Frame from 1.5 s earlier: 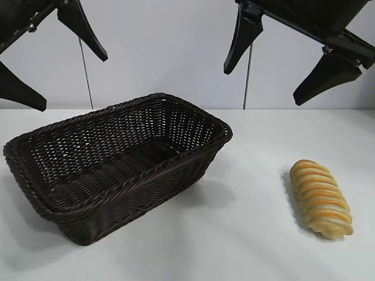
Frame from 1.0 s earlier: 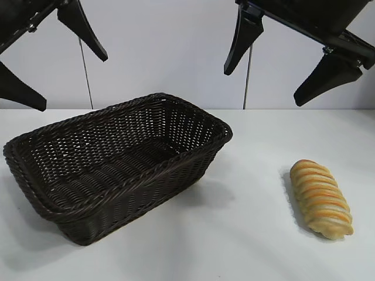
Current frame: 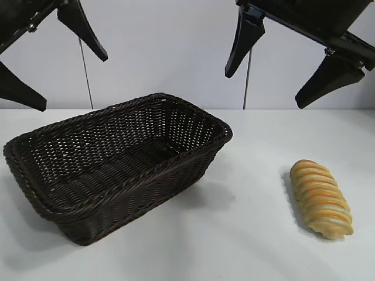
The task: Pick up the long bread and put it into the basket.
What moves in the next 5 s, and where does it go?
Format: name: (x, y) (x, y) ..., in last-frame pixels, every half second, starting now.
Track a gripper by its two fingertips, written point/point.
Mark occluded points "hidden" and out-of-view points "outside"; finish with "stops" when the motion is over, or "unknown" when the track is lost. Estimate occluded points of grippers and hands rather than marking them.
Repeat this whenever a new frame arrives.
dark wicker basket: (116, 166) (116, 166) (116, 166) (116, 166) (116, 166) (123, 168) (141, 156) (150, 140) (143, 151) (136, 161) (134, 165)
left gripper: (105, 60)/(44, 109) (88, 89)/(27, 132) (71, 119)/(10, 154) (65, 149)/(1, 179) (59, 175)/(11, 195) (49, 186)/(27, 193) (58, 167)/(41, 171) (68, 145)/(52, 148) (67, 148)/(52, 149) (66, 151)/(52, 151) outside

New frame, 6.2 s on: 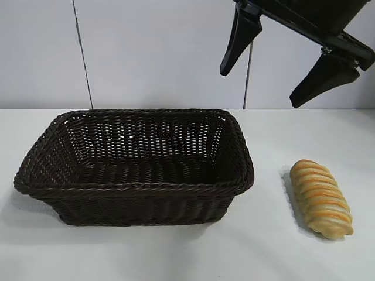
right gripper: (223, 74)/(293, 107) (223, 75)/(293, 106) (223, 75)/(293, 106) (223, 75)/(293, 106) (222, 75)/(292, 105) (222, 72)/(291, 103) (222, 72)/(291, 103) (222, 73)/(291, 103) (248, 85)/(320, 104) (285, 118)/(359, 123) (308, 167)/(374, 171)

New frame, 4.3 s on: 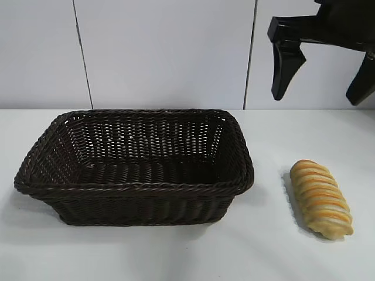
long ridged bread: (321, 199) (321, 199) (321, 199) (329, 199) (333, 195) (336, 141) (306, 89) (245, 91) (164, 109) (159, 148) (166, 168)
right gripper: (277, 100)/(352, 104) (301, 151)/(370, 155) (309, 177)/(374, 181) (317, 194)/(355, 196) (329, 193)/(347, 193) (335, 135)/(348, 136) (305, 81)/(319, 83) (244, 84)/(257, 84) (169, 107)/(176, 100) (162, 144)/(169, 135) (153, 151)/(167, 137)

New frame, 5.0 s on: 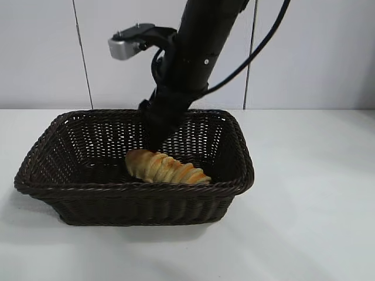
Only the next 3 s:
right gripper: (152, 152)/(167, 137) (160, 58)/(211, 43) (279, 24)/(335, 16) outside outside outside outside

